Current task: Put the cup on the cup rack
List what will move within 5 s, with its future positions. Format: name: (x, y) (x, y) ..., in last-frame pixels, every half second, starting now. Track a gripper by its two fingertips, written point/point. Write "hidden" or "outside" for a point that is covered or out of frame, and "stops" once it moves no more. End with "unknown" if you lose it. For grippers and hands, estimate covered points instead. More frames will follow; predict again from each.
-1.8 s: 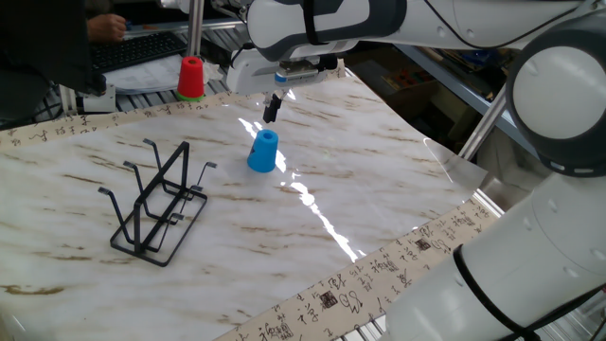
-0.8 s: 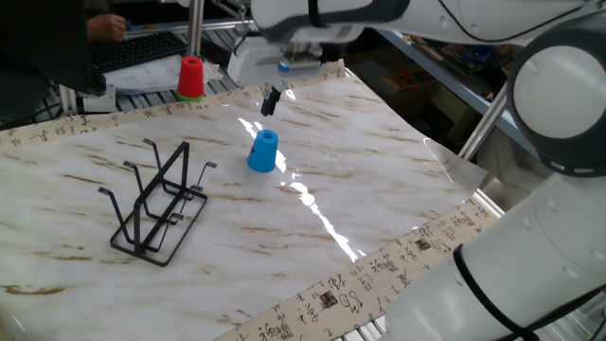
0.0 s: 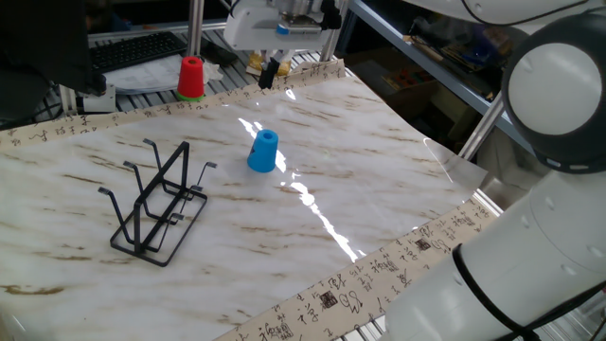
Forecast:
gripper: (265, 88)/(265, 88) (265, 88)/(265, 88) (266, 88)/(266, 88) (266, 89)/(266, 89) (266, 88)/(266, 88) (263, 79)/(263, 79) (267, 61)/(267, 61) (266, 73)/(266, 73) (260, 87)/(260, 87) (254, 105)/(254, 105) (251, 121)/(251, 121)

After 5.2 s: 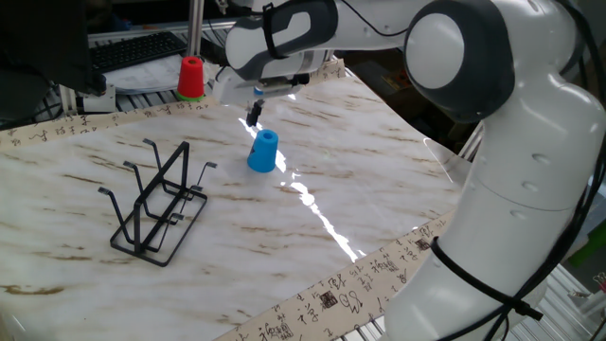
gripper: (251, 125)/(251, 125) (251, 125)/(251, 125) (251, 125)/(251, 125) (252, 126)/(252, 126) (258, 124)/(258, 124) (267, 127)/(267, 127) (271, 133)/(271, 133) stops

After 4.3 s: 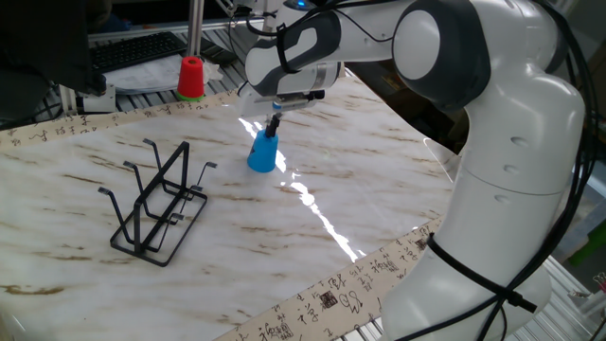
gripper: (269, 137)/(269, 137) (269, 137)/(269, 137) (269, 137)/(269, 137) (269, 137)/(269, 137) (283, 135)/(254, 141) (282, 136)/(253, 142) (281, 138)/(252, 144) stops

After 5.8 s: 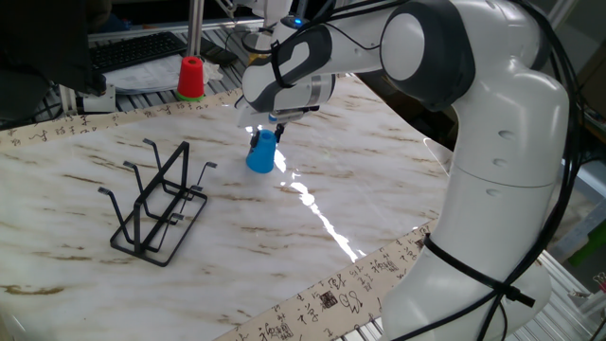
blue plastic cup: (262, 152) (263, 147) (261, 139) (254, 138) (253, 137) (253, 137) (253, 137) (252, 138) (243, 140) (233, 145) (224, 151)
gripper: (274, 142)/(255, 147) (275, 137)/(256, 140) (276, 130)/(255, 131) (272, 129)/(250, 126) (269, 129)/(246, 124) (269, 129)/(246, 124) (270, 128)/(247, 125) (269, 128)/(248, 126) (259, 131)/(236, 128) (251, 136)/(226, 132) (243, 141)/(218, 136)

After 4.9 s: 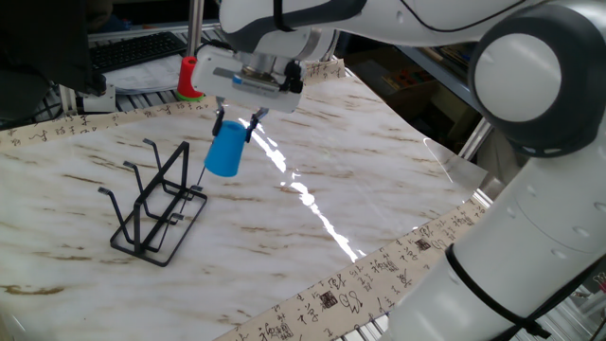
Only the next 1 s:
blue plastic cup: (225, 150) (220, 154) (214, 159)
gripper: (244, 141)/(219, 136) (235, 148)/(210, 142) (232, 152)/(207, 146)

